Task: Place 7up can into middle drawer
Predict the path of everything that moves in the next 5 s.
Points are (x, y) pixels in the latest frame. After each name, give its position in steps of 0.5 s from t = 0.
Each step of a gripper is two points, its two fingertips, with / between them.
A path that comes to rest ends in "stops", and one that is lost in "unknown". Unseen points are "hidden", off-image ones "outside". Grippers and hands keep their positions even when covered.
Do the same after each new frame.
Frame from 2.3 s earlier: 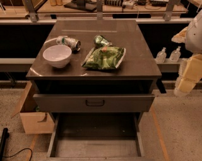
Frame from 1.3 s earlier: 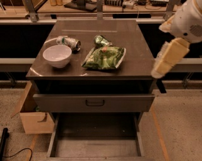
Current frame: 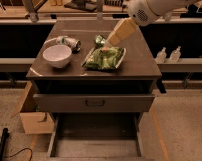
white and green 7up can: (68, 43) (68, 43) (68, 43) (68, 43) (68, 43) (68, 43) (68, 43) (68, 43) (67, 44) (68, 44) (74, 40)
white bowl: (57, 56) (57, 56) (57, 56) (57, 56) (57, 56) (57, 56) (54, 56) (51, 57) stops
robot gripper: (108, 45)/(124, 6) (100, 47)/(116, 13) (94, 49)/(110, 18) (86, 48)/(101, 20) (80, 49)/(94, 23) (75, 52)/(88, 27) (71, 54)/(83, 30) (68, 57)/(79, 32) (68, 55)/(74, 36) (70, 50)/(72, 39) (76, 46)/(77, 34)

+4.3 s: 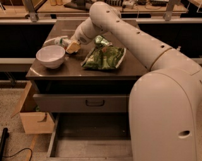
white and green 7up can: (66, 45) (72, 41) (80, 37) (90, 37) (99, 43) (107, 57) (110, 77) (109, 80) (107, 84) (101, 101) (99, 115)
robot gripper: (68, 52)/(71, 40) (74, 47)/(75, 36) (83, 43)/(84, 31) (95, 44)/(96, 29) (106, 51)/(107, 34) (115, 64)/(114, 46) (117, 84)/(115, 66) (116, 87)/(114, 69) (114, 92)/(112, 74) (108, 109)/(106, 89) (104, 124)/(104, 104)

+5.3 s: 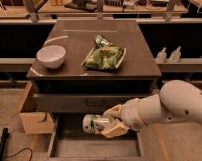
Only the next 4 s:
white and green 7up can: (99, 125) (100, 131) (101, 135) (99, 132) (98, 125) (104, 128) (110, 131) stops
robot gripper: (103, 133)/(104, 114) (103, 139)/(106, 121) (103, 142)/(106, 126) (100, 138)/(104, 125) (97, 130)/(103, 120) (97, 133)/(109, 118) (98, 136)/(115, 115) (102, 139)/(119, 117) (106, 142)/(122, 117)

